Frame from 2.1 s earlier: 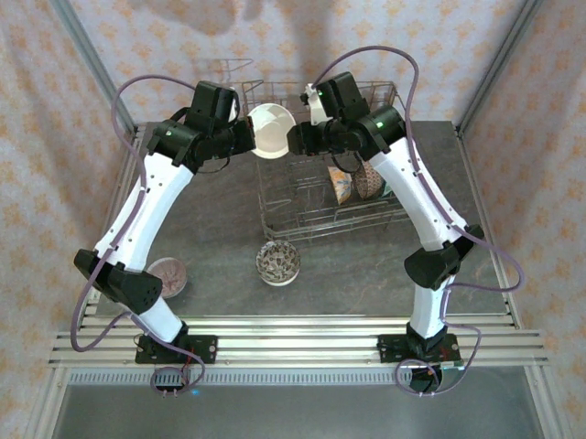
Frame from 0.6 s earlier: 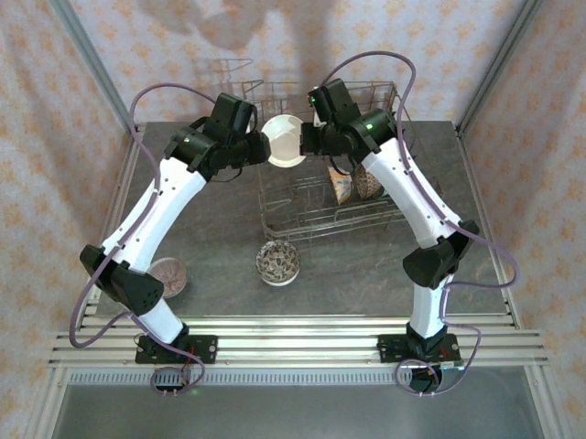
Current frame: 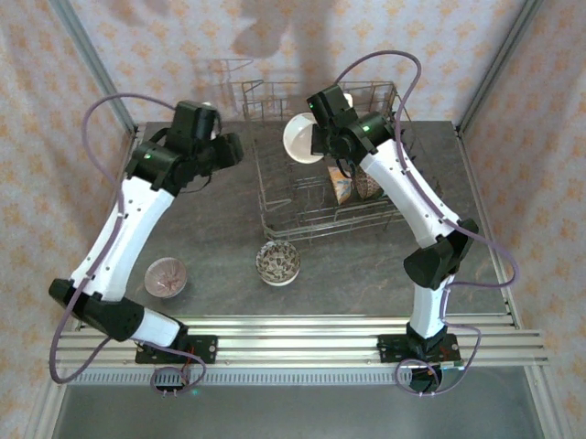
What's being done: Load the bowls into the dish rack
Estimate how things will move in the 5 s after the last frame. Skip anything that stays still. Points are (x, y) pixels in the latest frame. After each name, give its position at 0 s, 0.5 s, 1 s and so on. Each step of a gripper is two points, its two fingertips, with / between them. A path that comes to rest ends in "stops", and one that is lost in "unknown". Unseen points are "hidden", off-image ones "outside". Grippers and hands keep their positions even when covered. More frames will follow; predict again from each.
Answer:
orange bowl with white interior: (305, 138) hidden hidden hidden (325, 165) (324, 165) (322, 166) (320, 166) (335, 153) (359, 139) (358, 151)
wire dish rack: (337, 165) (337, 165) (337, 165) (337, 165) (337, 165) (338, 165) (338, 165) (338, 165) (342, 165) (357, 166) (360, 167)
robot's left gripper: (215, 153)/(235, 147) (191, 199)/(209, 191) (221, 215)/(237, 209) (236, 220)/(252, 215) (238, 219)/(253, 214) (239, 219)/(254, 214) (240, 220)/(255, 215) (242, 221)/(257, 216) (251, 225)/(265, 221) (269, 226)/(284, 223) (279, 225)/(295, 223)
robot's right gripper: (329, 140)/(329, 140) (349, 147)/(349, 147) (347, 160)/(347, 160) (343, 163)/(343, 163) (335, 166)/(335, 166) (332, 168)/(332, 168) (328, 170)/(328, 170) (327, 171)/(327, 171) (342, 157)/(342, 157) (367, 142)/(367, 142) (375, 154)/(375, 154)

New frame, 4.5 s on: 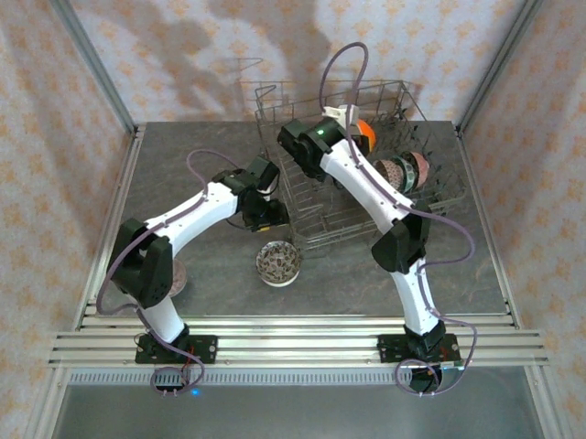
orange bowl with white interior: (359, 139) (358, 151) (356, 164) (354, 174) (353, 176) (346, 183) (342, 191) (344, 200) stops
robot's left gripper: (269, 226)/(284, 223) (279, 225)/(295, 223) (252, 207)/(268, 203) (246, 211)/(263, 206) (246, 212)/(263, 208) (246, 212)/(263, 207) (244, 213)/(261, 209) (235, 235)/(252, 230) (243, 249)/(261, 246) (250, 259)/(267, 257) (256, 260)/(264, 259)
robot's right gripper: (367, 142)/(367, 142) (375, 154)/(375, 154) (367, 169)/(367, 169) (361, 176)/(361, 176) (357, 178)/(359, 177) (352, 185)/(364, 181) (343, 193)/(361, 186) (332, 198)/(355, 189) (340, 186)/(367, 177) (345, 185)/(373, 177) (345, 185)/(373, 176)

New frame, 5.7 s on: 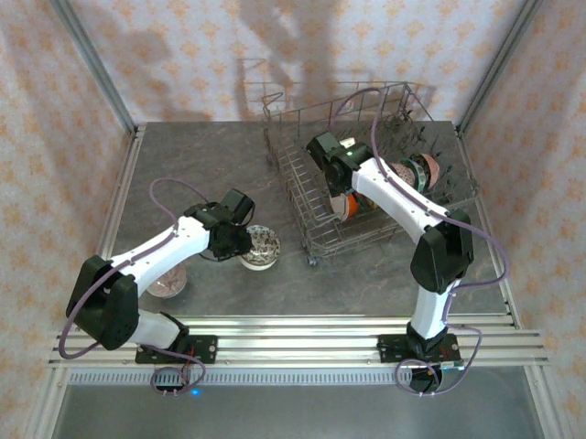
pink bowl with black leaf-patterned interior: (258, 246) (255, 248) (253, 250) (254, 249) (255, 245) (254, 233) (252, 191) (263, 171) (269, 164) (270, 163) (274, 162)
robot's left gripper: (237, 251)/(242, 249) (232, 256)/(240, 254) (231, 255)/(238, 253) (236, 250)/(236, 250) (234, 250)/(234, 250) (234, 237)/(234, 237) (228, 200)/(228, 200) (245, 173)/(245, 173) (251, 168)/(251, 167) (249, 168)/(250, 168) (255, 168)/(255, 168)
robot's right gripper: (345, 185)/(373, 176) (344, 185)/(373, 177) (344, 185)/(373, 177) (343, 185)/(373, 177) (342, 180)/(372, 172) (339, 169)/(370, 161) (323, 147)/(353, 139) (295, 161)/(315, 155) (289, 165)/(301, 161) stops

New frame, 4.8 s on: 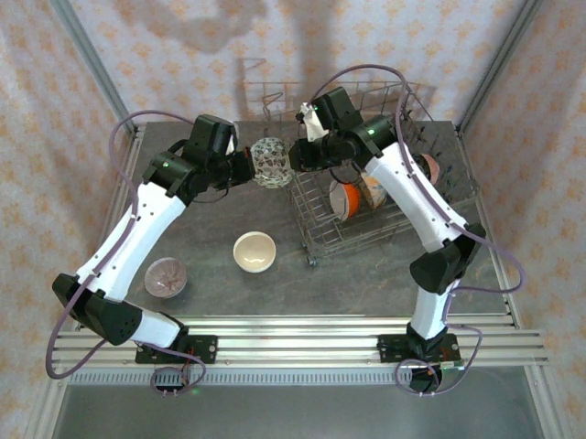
pink bowl with black leaf-patterned interior: (272, 163) (277, 162) (280, 161) (283, 162) (284, 163) (292, 158) hidden hidden hidden hidden hidden
robot's left gripper: (251, 168)/(251, 168) (255, 166)/(255, 166) (258, 165)/(258, 165) (259, 166)/(259, 166) (259, 164)/(259, 164) (251, 162)/(267, 158) (233, 167)/(251, 162) stops
robot's right gripper: (292, 163)/(297, 162) (292, 161)/(298, 160) (296, 160)/(299, 159) (295, 160)/(302, 159) (298, 161)/(300, 160) (307, 157)/(309, 157) (383, 116)/(385, 116) (406, 106)/(407, 105) (428, 107)/(429, 107) (423, 111)/(424, 111) (410, 117)/(412, 116)

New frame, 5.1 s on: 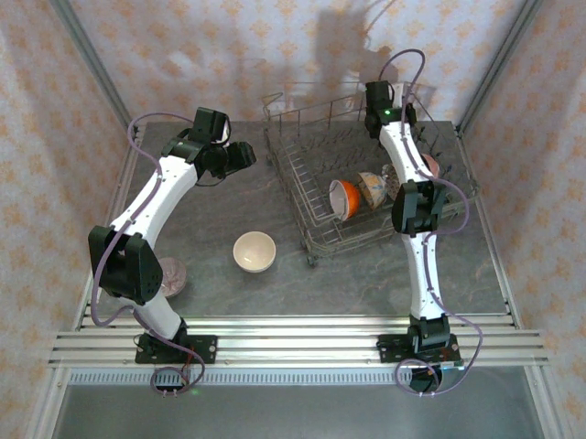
cream bowl: (255, 252) (255, 252) (255, 252) (255, 252) (255, 252) (255, 252) (257, 238) (255, 184) (255, 143) stops
robot's left gripper: (235, 166)/(250, 159) (234, 167)/(250, 159) (231, 179)/(248, 173) (220, 226)/(237, 221) (222, 250)/(239, 246) (235, 255)/(243, 253) (241, 254)/(242, 254) (236, 185)/(237, 185) (235, 147)/(236, 147) stops
robot's right gripper: (410, 117)/(412, 116) (391, 123)/(405, 119) (387, 126)/(408, 121) (390, 115)/(416, 113) (368, 134)/(395, 131) (366, 138)/(392, 134) (361, 140)/(388, 135) (341, 125)/(364, 123) (290, 132)/(305, 127) (279, 138)/(290, 133) (279, 140)/(286, 137)

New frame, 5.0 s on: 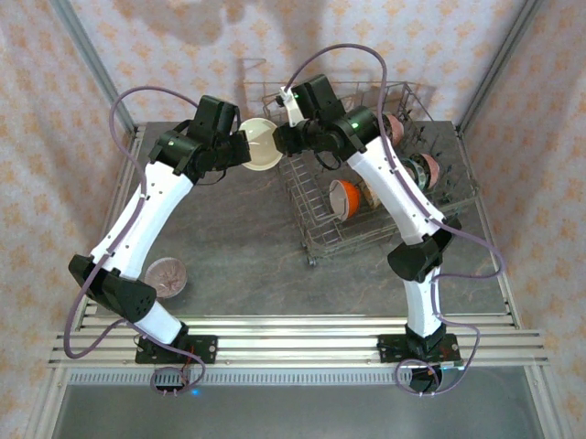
cream bowl: (258, 145) (262, 146) (274, 139) (285, 133) hidden hidden hidden (375, 126) hidden hidden hidden
robot's left gripper: (237, 150)/(238, 150) (241, 151)/(242, 151) (241, 152)/(249, 150) (225, 152)/(246, 146) (218, 174)/(238, 169) (214, 178)/(234, 171) (212, 178)/(232, 171) (212, 183)/(231, 176) (212, 184)/(232, 177) (207, 187)/(227, 180) (181, 220)/(200, 209)
robot's right gripper: (279, 140)/(286, 137) (280, 141)/(286, 139) (287, 138)/(288, 137) (348, 112)/(349, 112) (394, 115)/(394, 115) (392, 121)/(392, 121) (389, 122)/(389, 122) (381, 124)/(382, 124) (368, 131)/(376, 129) (356, 140)/(375, 135) (351, 145)/(379, 138)

